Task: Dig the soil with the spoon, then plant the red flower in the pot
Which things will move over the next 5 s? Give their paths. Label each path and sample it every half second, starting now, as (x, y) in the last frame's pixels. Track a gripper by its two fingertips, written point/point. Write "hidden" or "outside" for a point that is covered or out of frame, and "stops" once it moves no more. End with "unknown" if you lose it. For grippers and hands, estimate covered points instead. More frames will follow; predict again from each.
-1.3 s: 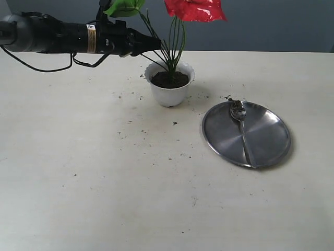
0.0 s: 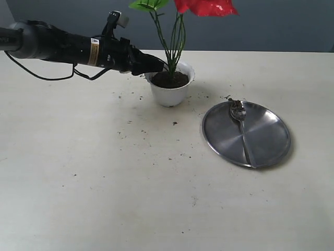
red flower with green stems: (178, 22) (166, 29) (154, 35) (142, 42) stops
black gripper: (163, 69)/(163, 64) (154, 67)/(154, 62) (144, 66)/(145, 61) (135, 64)/(136, 59) (110, 52)/(110, 46) (94, 31)/(94, 25) outside outside outside outside outside

